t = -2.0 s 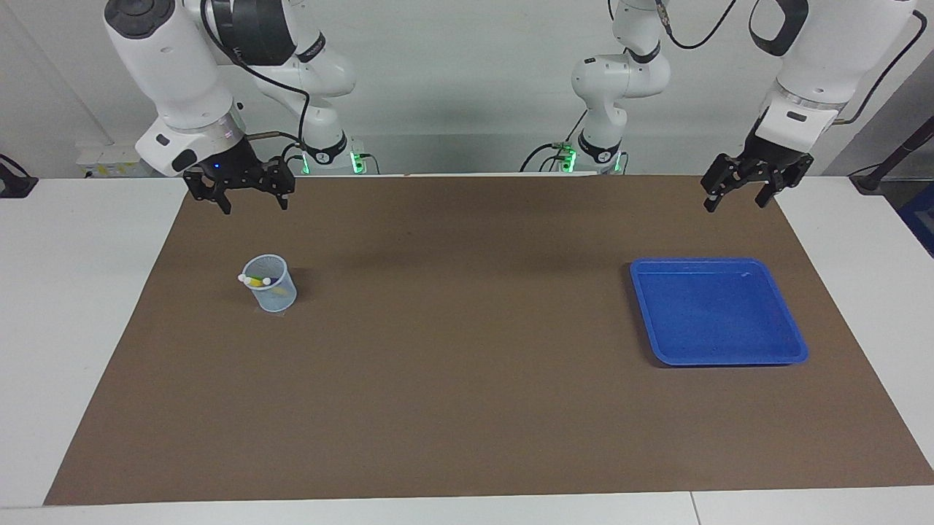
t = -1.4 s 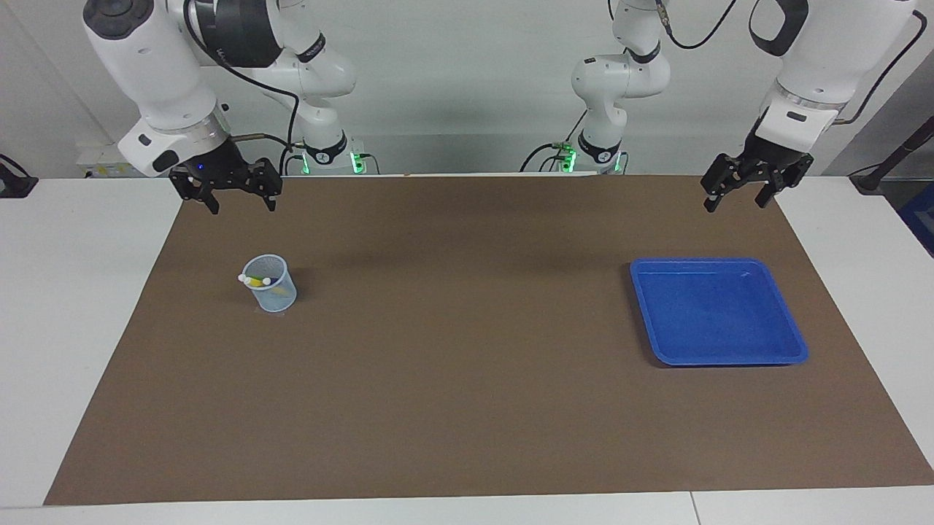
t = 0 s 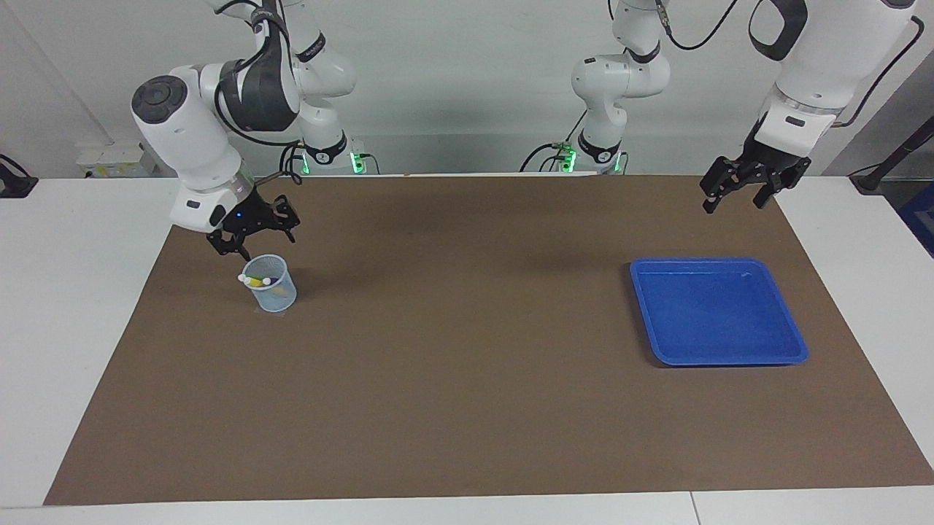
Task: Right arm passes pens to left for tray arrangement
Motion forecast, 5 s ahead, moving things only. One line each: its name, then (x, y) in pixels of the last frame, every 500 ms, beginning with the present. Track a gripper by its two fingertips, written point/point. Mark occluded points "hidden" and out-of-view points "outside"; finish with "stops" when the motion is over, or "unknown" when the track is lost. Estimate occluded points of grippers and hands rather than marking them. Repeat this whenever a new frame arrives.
purple pen: (271, 293) (271, 293) (271, 293) (271, 293) (271, 293) (273, 292) (270, 270) (315, 250) (371, 234) (463, 234) (525, 226)
robot's left gripper: (711, 209)/(758, 204) (713, 207)/(759, 202) (712, 206)/(758, 201) (704, 204)/(750, 198) (687, 205)/(730, 199) (648, 200)/(683, 194) (647, 200)/(680, 194) (645, 200)/(675, 192) (633, 213)/(635, 193) (592, 228)/(573, 200) (569, 234)/(547, 207)
robot's right gripper: (249, 257)/(291, 240) (263, 281)/(290, 270) (264, 282)/(290, 271) (259, 287)/(286, 277) (261, 288)/(275, 282) (265, 285)/(273, 283) (257, 266)/(266, 263) (274, 243)/(283, 239) (359, 235)/(367, 232) (468, 228)/(474, 228) (517, 215)/(522, 215)

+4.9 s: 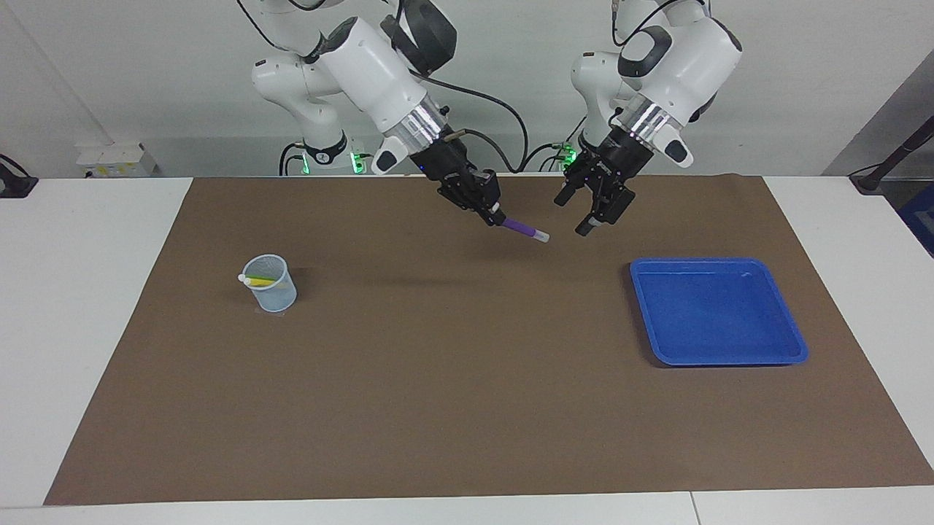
purple pen: (521, 227) (541, 222) (541, 222) (541, 221) (539, 219) (536, 216) (558, 211) (612, 207) (648, 217) (674, 245) (677, 269)
robot's left gripper: (571, 235)/(549, 208) (560, 233)/(538, 209) (547, 233)/(530, 214) (541, 229)/(537, 224) (541, 228)/(537, 224) (533, 224)/(530, 219) (552, 218)/(553, 214) (612, 213)/(617, 210) (655, 219)/(661, 218) (668, 248)/(675, 247) (669, 276)/(676, 275)
robot's right gripper: (514, 216)/(520, 215) (516, 216)/(522, 216) (516, 216)/(522, 216) (516, 216)/(521, 216) (516, 215)/(521, 215) (494, 216)/(521, 214) (417, 234)/(456, 226) (319, 253)/(361, 232) (265, 277)/(290, 246) (253, 285)/(266, 263) (245, 286)/(260, 268)

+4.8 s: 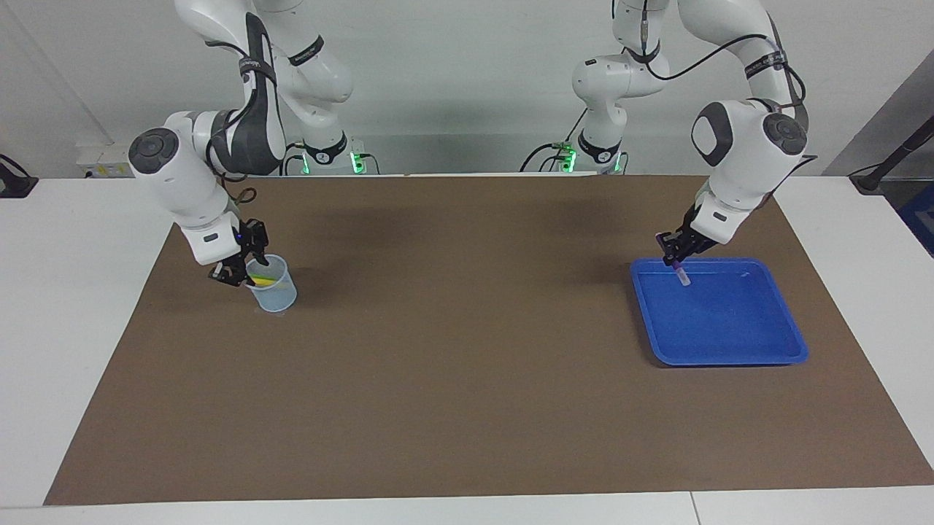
purple pen: (677, 262) (675, 283) (670, 307) stops
yellow pen: (263, 283) (263, 283) (262, 283) (261, 281) (262, 278) (262, 275) (276, 263) (315, 236) (358, 222) (476, 228) (532, 224)
robot's left gripper: (668, 268)/(675, 267) (665, 297)/(671, 296) (665, 311)/(671, 310) (665, 314)/(674, 313) (661, 314)/(680, 312) (670, 308)/(701, 304) (668, 300)/(704, 295) (644, 277)/(677, 264) (618, 261)/(637, 238) (605, 252)/(602, 218) (560, 247)/(557, 213)
robot's right gripper: (248, 285)/(261, 266) (244, 290)/(262, 269) (244, 290)/(259, 272) (240, 289)/(256, 272) (246, 284)/(255, 276) (246, 281)/(252, 275) (256, 265)/(263, 258) (273, 232)/(281, 226) (373, 220)/(381, 214) (470, 221)/(477, 218) (517, 211)/(524, 208)

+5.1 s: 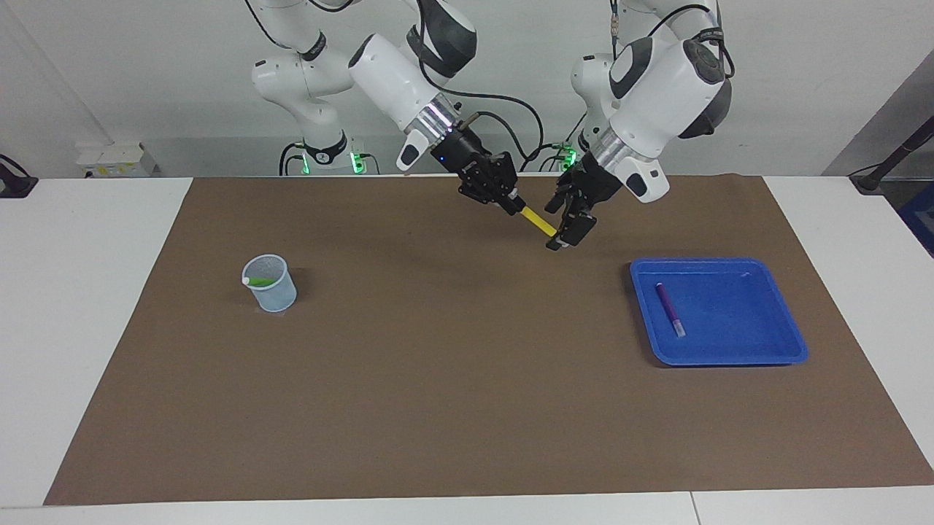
yellow pen: (537, 222) (539, 224) (540, 225) (540, 226) (540, 225) (541, 221) (581, 216) (626, 211) (670, 210) (695, 226) (720, 268)
robot's left gripper: (552, 247)/(550, 213) (546, 242)/(543, 212) (538, 245)/(533, 215) (534, 243)/(529, 216) (533, 236)/(531, 223) (535, 229)/(534, 223) (545, 226)/(545, 220) (605, 218)/(608, 214) (664, 216)/(670, 214) (703, 235)/(710, 234) (712, 269)/(719, 268)
robot's right gripper: (516, 212)/(523, 208) (515, 213)/(521, 210) (514, 213)/(521, 210) (514, 213)/(520, 210) (513, 214)/(520, 210) (516, 212)/(522, 209) (504, 216)/(522, 207) (479, 219)/(509, 208) (454, 234)/(488, 216) (416, 253)/(454, 231) (360, 275)/(399, 248)

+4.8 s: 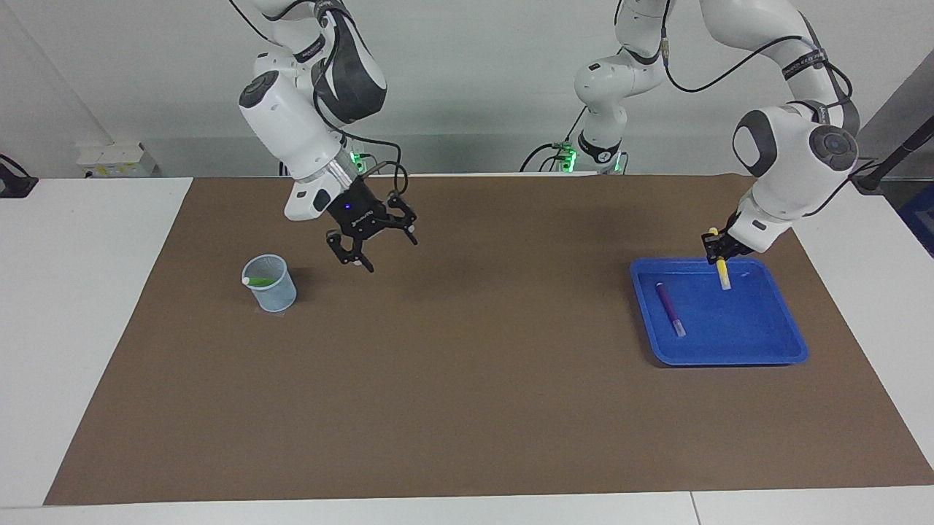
yellow pen: (721, 260) (716, 287) (708, 304) stops
green pen: (264, 284) (264, 284) (264, 284) (264, 284) (264, 284) (264, 284) (265, 283) (264, 280) (257, 267) (251, 242) (303, 221)
robot's left gripper: (712, 259)/(720, 259) (709, 289)/(716, 288) (700, 308)/(707, 308) (698, 309)/(709, 308) (690, 307)/(726, 304) (695, 304)/(733, 302) (694, 288)/(728, 279) (664, 262)/(693, 247) (635, 216)/(657, 198) (612, 205)/(630, 186) (616, 207)/(623, 182)
robot's right gripper: (379, 267)/(419, 242) (303, 288)/(343, 262) (244, 292)/(285, 267) (203, 285)/(247, 268) (230, 281)/(264, 283) (231, 279)/(258, 286) (241, 283)/(256, 288) (247, 282)/(255, 285) (239, 268)/(246, 270) (238, 235)/(247, 235) (304, 216)/(311, 215)

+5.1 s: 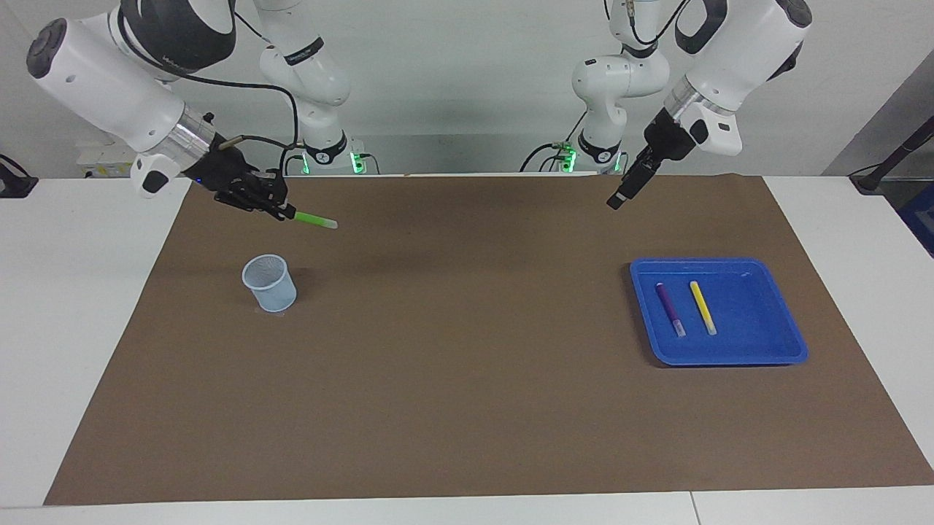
green pen: (308, 219) (435, 245) (503, 231) (534, 211) (537, 210) (537, 210) (537, 210) (537, 210) (537, 206) (567, 198) (642, 188)
robot's left gripper: (617, 208)/(622, 182) (598, 210)/(588, 180) (576, 210)/(561, 185) (565, 215)/(549, 192) (557, 225)/(541, 202) (551, 228)/(537, 206) (539, 225)/(536, 219) (540, 225)/(537, 220) (533, 222)/(531, 217) (573, 209)/(577, 205) (651, 198)/(658, 196)
robot's right gripper: (311, 217)/(318, 215) (406, 237)/(411, 236) (491, 213)/(496, 212) (509, 200)/(515, 199) (509, 200)/(514, 199) (508, 200)/(514, 199) (508, 200)/(514, 199) (509, 200)/(514, 199) (485, 204)/(510, 198) (416, 226)/(452, 219) (362, 219)/(403, 220)

